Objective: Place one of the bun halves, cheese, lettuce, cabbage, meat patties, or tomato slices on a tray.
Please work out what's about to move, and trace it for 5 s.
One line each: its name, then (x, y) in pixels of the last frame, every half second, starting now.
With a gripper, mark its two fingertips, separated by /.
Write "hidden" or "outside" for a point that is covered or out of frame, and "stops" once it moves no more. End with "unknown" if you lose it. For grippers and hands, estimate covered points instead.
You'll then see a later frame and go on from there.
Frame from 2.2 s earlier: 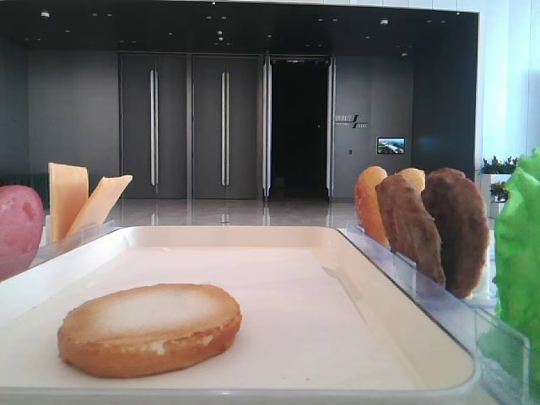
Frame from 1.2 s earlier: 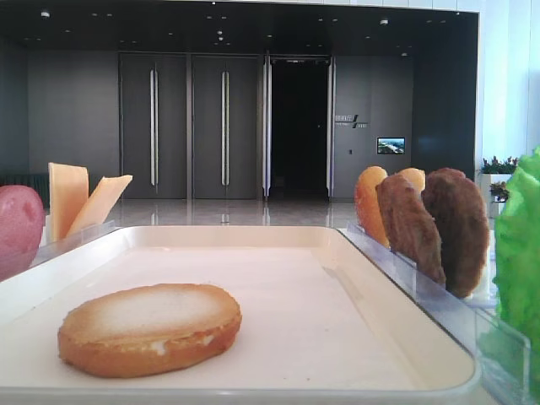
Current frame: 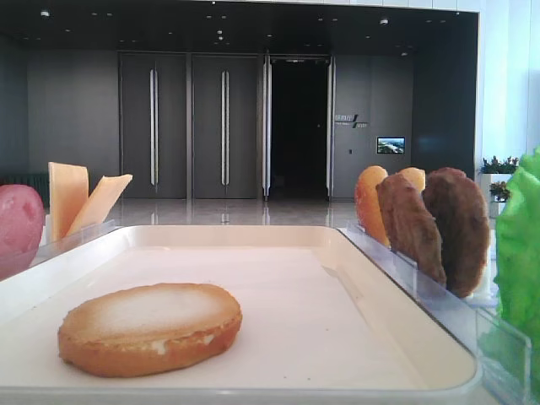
green lettuce leaf: (528, 257) (528, 257) (528, 257) (528, 257) (528, 257) (528, 257) (528, 257) (528, 257) (528, 257) (528, 233) (507, 136)
robot's right gripper: outside outside outside outside outside outside outside (538, 125)/outside outside outside outside

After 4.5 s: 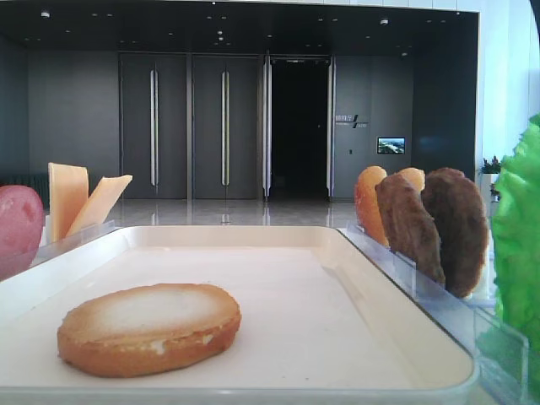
green lettuce leaf: (528, 232) (506, 132) (484, 32) (496, 13) (238, 9) hidden (2, 17) (4, 42) (7, 72) (20, 161) (61, 192)
robot's right gripper: outside outside outside outside outside outside outside (21, 3)/(26, 11) (14, 30)/(19, 37) (30, 86)/(34, 93) (98, 104)/(101, 109)

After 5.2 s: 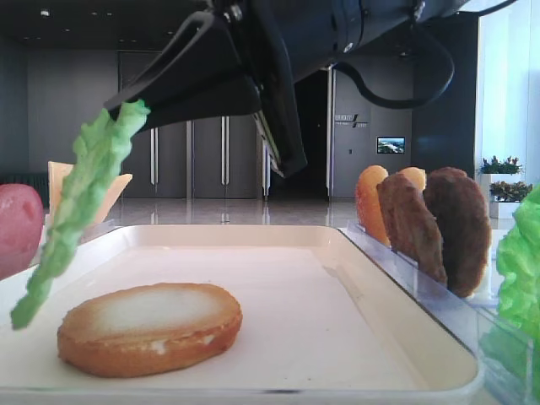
green lettuce leaf: (81, 208) (100, 221) (102, 230) (109, 249) (117, 271) (124, 291) (128, 305) (130, 312) stops
robot's right gripper: (106, 119)/(109, 123) (119, 134)/(122, 139) (123, 137)/(126, 142) (136, 156)/(140, 162) (140, 162)/(161, 189) (168, 198)/(196, 225) (214, 239)/(243, 258) (277, 123)/(303, 140) outside stops

